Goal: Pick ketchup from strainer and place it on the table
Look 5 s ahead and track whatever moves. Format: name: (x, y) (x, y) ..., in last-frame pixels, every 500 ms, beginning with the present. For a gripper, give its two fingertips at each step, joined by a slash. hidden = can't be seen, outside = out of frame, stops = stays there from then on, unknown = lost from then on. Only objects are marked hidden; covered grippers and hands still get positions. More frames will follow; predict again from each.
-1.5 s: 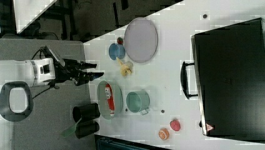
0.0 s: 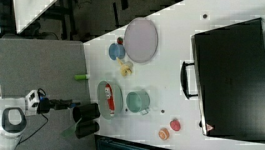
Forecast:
red ketchup bottle: (110, 99) (110, 99) (110, 99) (110, 99) (109, 98) (108, 98) (102, 97) (96, 93) (90, 88) (102, 86) (122, 85)
black robot gripper: (80, 104)/(73, 102) (88, 105)/(81, 104) (100, 102)/(93, 102) (108, 99)/(102, 100) (111, 99)/(106, 100) (112, 100)/(107, 100) (107, 101)/(102, 101) (102, 95)/(97, 95) (97, 90)/(92, 90) (109, 88)/(103, 88) (129, 88)/(123, 88)

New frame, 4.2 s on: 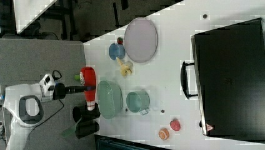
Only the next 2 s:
red ketchup bottle: (89, 86) (108, 86) (128, 85) (146, 85) (152, 87)
black robot gripper: (95, 88)/(90, 88) (115, 88)/(110, 88) (135, 88)/(130, 88) (153, 88)/(147, 88) (157, 90)/(150, 90)

